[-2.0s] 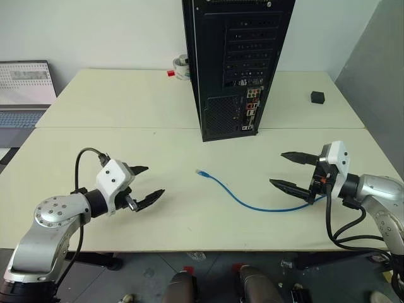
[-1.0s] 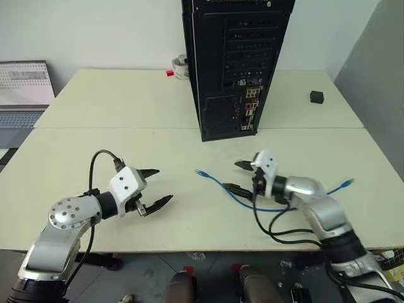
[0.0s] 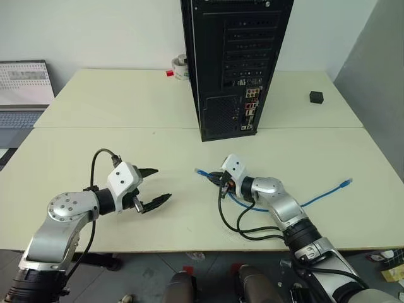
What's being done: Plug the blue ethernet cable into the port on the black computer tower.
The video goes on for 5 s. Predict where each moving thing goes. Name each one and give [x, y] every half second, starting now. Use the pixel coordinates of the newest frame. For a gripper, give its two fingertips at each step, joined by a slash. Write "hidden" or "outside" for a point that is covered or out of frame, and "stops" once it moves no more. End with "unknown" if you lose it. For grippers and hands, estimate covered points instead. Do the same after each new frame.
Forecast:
blue ethernet cable: [272, 211] [277, 216] [277, 215] [277, 215] [278, 216] [284, 218] [282, 214] [281, 211] [281, 211] [284, 206] [290, 189]
left gripper: [158, 170]/[172, 194] [179, 171]/[187, 196] [192, 179]/[194, 197] [194, 186]/[194, 192] [196, 187]/[196, 193] [205, 177]/[203, 185] [206, 171]/[203, 179] [204, 168]/[201, 176] [198, 160]/[201, 173] [191, 142]/[203, 161] [202, 122]/[217, 136]
right gripper: [209, 174]/[206, 177] [208, 183]/[207, 187] [205, 186]/[205, 191] [205, 186]/[205, 194] [208, 185]/[207, 203] [214, 174]/[210, 188] [210, 171]/[205, 182] [207, 171]/[205, 175] [212, 165]/[211, 169] [229, 145]/[229, 148] [256, 113]/[254, 115]

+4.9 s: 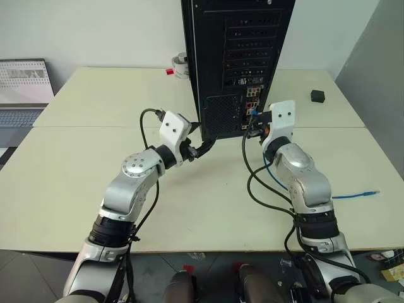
blue ethernet cable: [290, 189] [292, 187] [290, 184] [288, 184] [285, 182] [285, 182] [285, 182] [284, 182] [283, 181] [282, 180] [279, 178]
right gripper: [256, 114]/[253, 116] [258, 109]/[255, 112] [254, 108]/[252, 110] [254, 109]/[251, 111] [247, 108]/[245, 110] [249, 108]/[247, 110] [251, 107]/[248, 110] [250, 107]/[248, 109] [250, 106]/[247, 108] [249, 105]/[247, 107] [246, 104]/[243, 107]

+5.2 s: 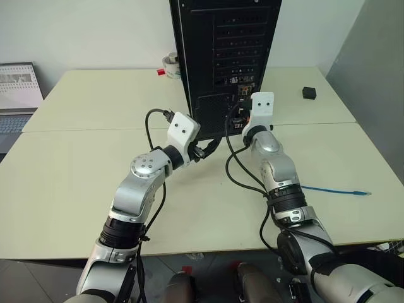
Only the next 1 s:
left gripper: [204, 122]/[223, 135] [202, 122]/[221, 135] [194, 124]/[211, 137]
right gripper: [245, 104]/[242, 107] [246, 102]/[236, 107] [258, 109]/[239, 114]

